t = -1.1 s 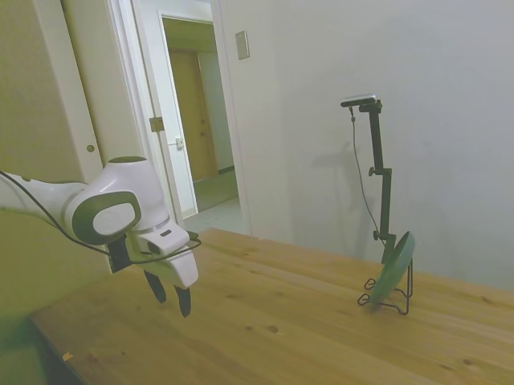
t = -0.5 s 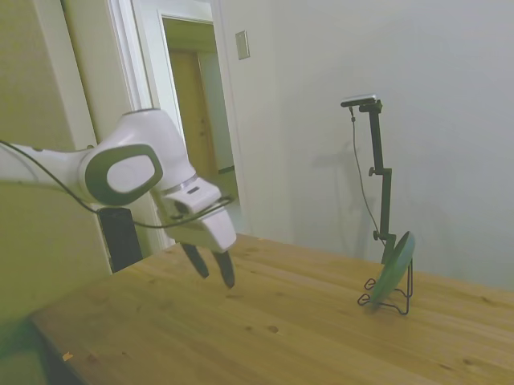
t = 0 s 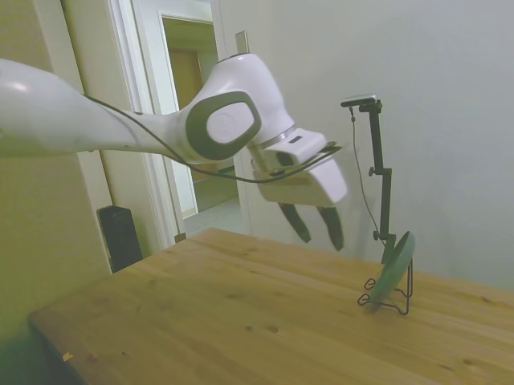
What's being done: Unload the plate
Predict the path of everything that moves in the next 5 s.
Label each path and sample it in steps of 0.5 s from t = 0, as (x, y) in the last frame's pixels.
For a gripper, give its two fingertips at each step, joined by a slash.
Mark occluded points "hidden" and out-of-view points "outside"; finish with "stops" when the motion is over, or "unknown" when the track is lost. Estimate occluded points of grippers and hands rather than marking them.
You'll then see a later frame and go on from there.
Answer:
green plate: (393, 268) (393, 268) (393, 268) (393, 268) (393, 268) (392, 268) (392, 269) (390, 266) (371, 236) (303, 198) (284, 232)
gripper: (338, 247)/(309, 240) (373, 236)/(341, 232) (406, 235)/(374, 232) (423, 248)/(391, 244) (433, 255)/(400, 251) (430, 256)/(400, 252) (423, 256)/(405, 254) (414, 255)/(413, 255) (401, 231)/(401, 231) (324, 183)/(324, 183) (308, 230)/(308, 230)

